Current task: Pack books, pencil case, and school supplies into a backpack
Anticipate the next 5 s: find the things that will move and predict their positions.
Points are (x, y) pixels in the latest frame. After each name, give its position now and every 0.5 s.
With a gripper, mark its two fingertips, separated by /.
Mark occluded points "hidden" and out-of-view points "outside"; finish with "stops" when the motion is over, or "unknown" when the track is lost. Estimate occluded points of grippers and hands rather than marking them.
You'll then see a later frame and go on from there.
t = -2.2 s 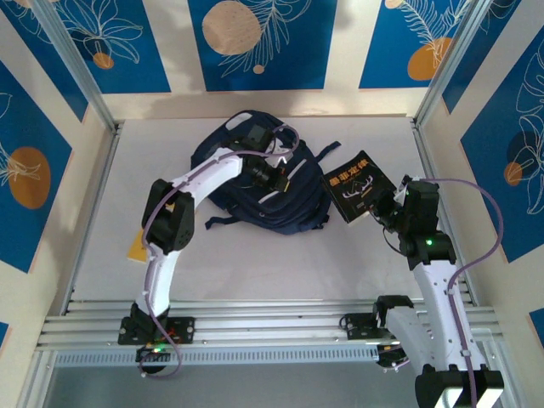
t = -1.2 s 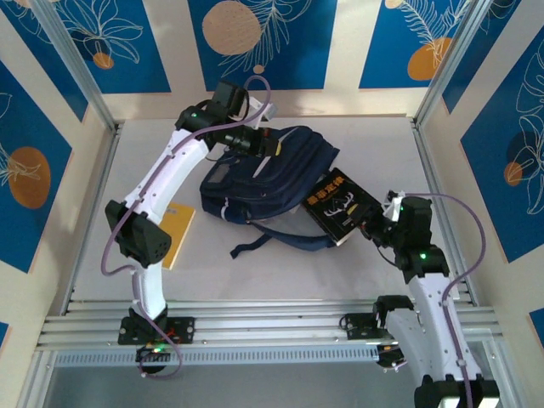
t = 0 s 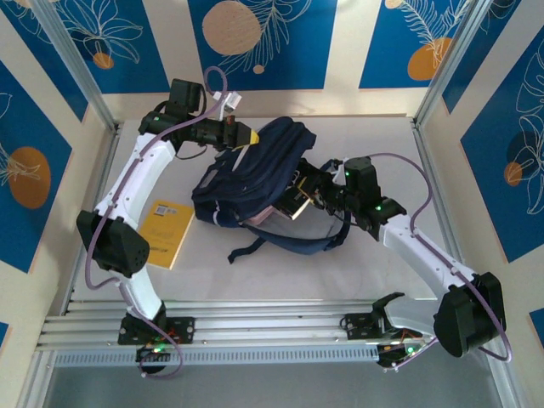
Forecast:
navy blue backpack: (270, 188) (271, 188) (271, 187) (270, 188) (271, 195) (271, 200) (271, 200) (271, 200) (271, 200) (273, 199) (276, 198)
black book with orange title: (285, 184) (266, 173) hidden hidden hidden hidden hidden hidden hidden hidden hidden
yellow book: (162, 234) (162, 234) (162, 234) (162, 234) (162, 234) (162, 234) (162, 234) (162, 234) (162, 234) (164, 232) (172, 227)
left gripper: (259, 137)/(258, 139) (260, 137)/(259, 139) (260, 135)/(259, 138) (262, 139)/(261, 142) (275, 163)/(274, 166) (269, 176)/(268, 184) (230, 184)/(231, 195) (192, 201)/(191, 211) (168, 208)/(158, 228) (154, 213)/(141, 238) (158, 216)/(147, 240)
right gripper: (297, 182)/(299, 190) (279, 172)/(281, 179) (271, 167)/(272, 180) (271, 166)/(272, 183) (306, 180)/(309, 199) (320, 194)/(324, 213) (296, 208)/(300, 226) (257, 221)/(262, 232) (211, 239)/(218, 224) (181, 243)/(193, 225) (177, 224)/(195, 237)

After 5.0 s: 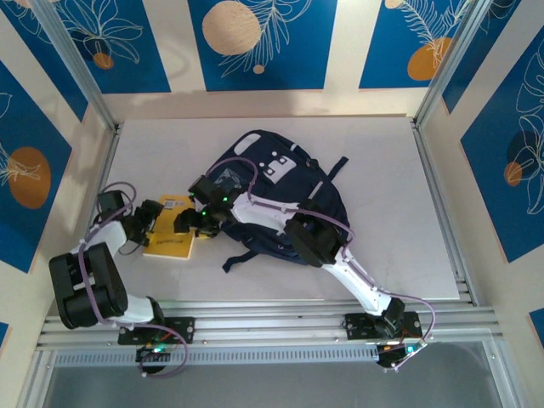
yellow book: (172, 227) (173, 228) (174, 229) (187, 235) (189, 239) (187, 240) (186, 240) (184, 239) (181, 237) (182, 226) (190, 202)
left gripper: (158, 216)/(147, 240) (172, 224)/(159, 251) (178, 224)/(163, 253) (177, 236)/(161, 263) (179, 242)/(164, 268) (178, 243)/(164, 267) (177, 245)/(164, 267) (175, 247)/(164, 266) (172, 236)/(161, 256) (169, 215)/(153, 238) (173, 200)/(154, 226)
right gripper: (177, 224)/(195, 237) (187, 223)/(192, 231) (190, 224)/(193, 232) (202, 226)/(203, 234) (200, 225)/(202, 234) (197, 226)/(199, 235) (197, 230)/(200, 238) (197, 229)/(200, 237) (196, 225)/(197, 231) (197, 214)/(196, 220) (207, 190)/(205, 196)

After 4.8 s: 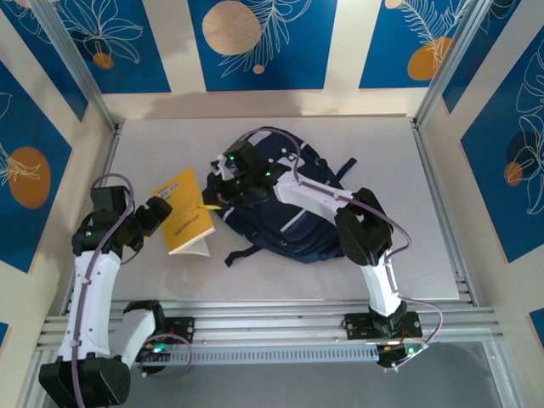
yellow book: (184, 212) (199, 186) (208, 181) (208, 186) (206, 188) (203, 184) (198, 178) (196, 173) (192, 171) (212, 164) (319, 154)
left gripper: (169, 211)/(151, 235) (179, 184)/(158, 212) (191, 174)/(176, 200) (193, 181)/(182, 201) (191, 183)/(184, 199) (186, 178)/(182, 190) (181, 174)/(179, 185) (181, 171)/(180, 182) (177, 171)/(177, 182) (184, 173)/(184, 196) (247, 157)/(249, 167)
right gripper: (201, 201)/(199, 207) (217, 175)/(214, 180) (224, 172)/(221, 177) (225, 175)/(223, 181) (227, 177)/(225, 184) (228, 171)/(247, 189) (231, 181)/(252, 211) (208, 181)/(221, 213) (203, 179)/(209, 194) (218, 173)/(224, 184) (317, 169)/(320, 179)

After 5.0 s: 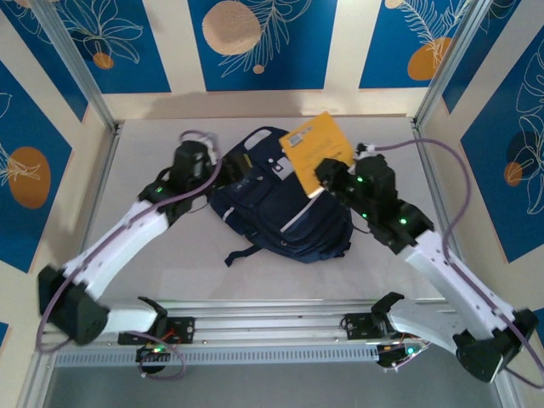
navy blue backpack: (280, 196) (280, 196) (280, 196) (280, 196) (278, 194) (275, 192) (275, 193) (275, 193) (269, 190) (258, 186) (257, 189)
yellow book: (319, 154) (362, 186) (372, 197) (372, 199) (368, 202) (343, 200) (304, 192) (290, 184) hidden hidden hidden
left gripper: (247, 157)/(249, 167) (308, 198)/(305, 208) (323, 212)/(319, 219) (317, 206)/(314, 211) (298, 177)/(296, 181) (281, 155)/(280, 158) (279, 155)/(278, 158) (278, 153)/(277, 156) (270, 149)/(269, 153) (260, 152)/(260, 155) (261, 161)/(260, 164)
right gripper: (317, 169)/(320, 179) (354, 200)/(357, 210) (363, 210)/(366, 219) (364, 213)/(367, 222) (362, 215)/(365, 224) (343, 211)/(345, 220) (310, 200)/(313, 209) (286, 183)/(289, 191) (263, 167)/(266, 177) (269, 171)/(272, 183) (299, 194)/(305, 206)

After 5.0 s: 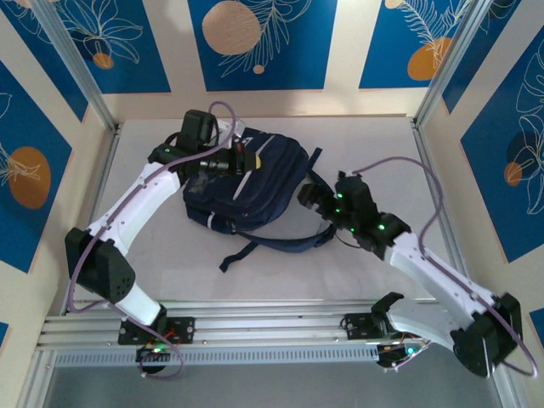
navy blue backpack: (257, 189) (254, 209) (253, 210) (253, 210) (253, 218) (260, 221) (264, 223) (264, 223) (266, 219) (269, 206) (272, 193)
left gripper: (261, 161)/(260, 164) (269, 220)/(267, 224) (262, 233)/(258, 244) (195, 229)/(191, 239) (202, 215)/(191, 236) (204, 184)/(200, 196) (212, 198)/(212, 206) (212, 251)/(214, 258) (216, 244)/(217, 251) (219, 231)/(221, 239) (223, 218)/(224, 228)
right gripper: (299, 194)/(305, 206) (332, 185)/(337, 196) (307, 186)/(314, 198) (306, 202)/(311, 212) (293, 221)/(298, 234) (270, 236)/(273, 248) (277, 229)/(278, 241) (238, 212)/(241, 222) (221, 219)/(228, 229) (227, 195)/(232, 203) (233, 172)/(236, 176)

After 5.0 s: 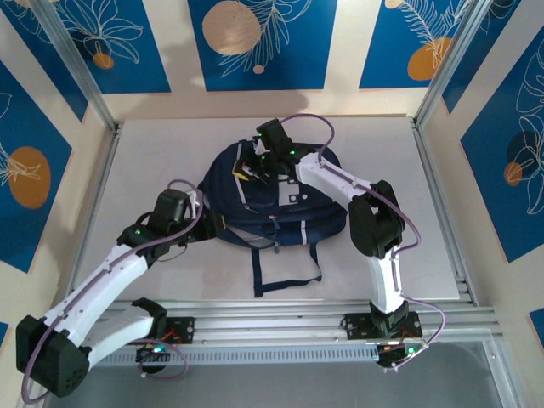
left gripper: (223, 218)/(224, 228) (243, 236)/(243, 245) (270, 242)/(268, 253) (281, 240)/(277, 251) (280, 238)/(275, 249) (275, 238)/(270, 249) (276, 240)/(271, 251) (283, 241)/(277, 253) (284, 242)/(278, 253) (282, 247)/(277, 254) (280, 251)/(276, 256)
right gripper: (233, 172)/(236, 176) (234, 167)/(238, 171) (238, 162)/(241, 167) (240, 159)/(243, 163) (242, 158)/(249, 167) (267, 155)/(283, 173) (305, 200)/(320, 222) (302, 223)/(311, 240) (301, 226)/(307, 236) stops

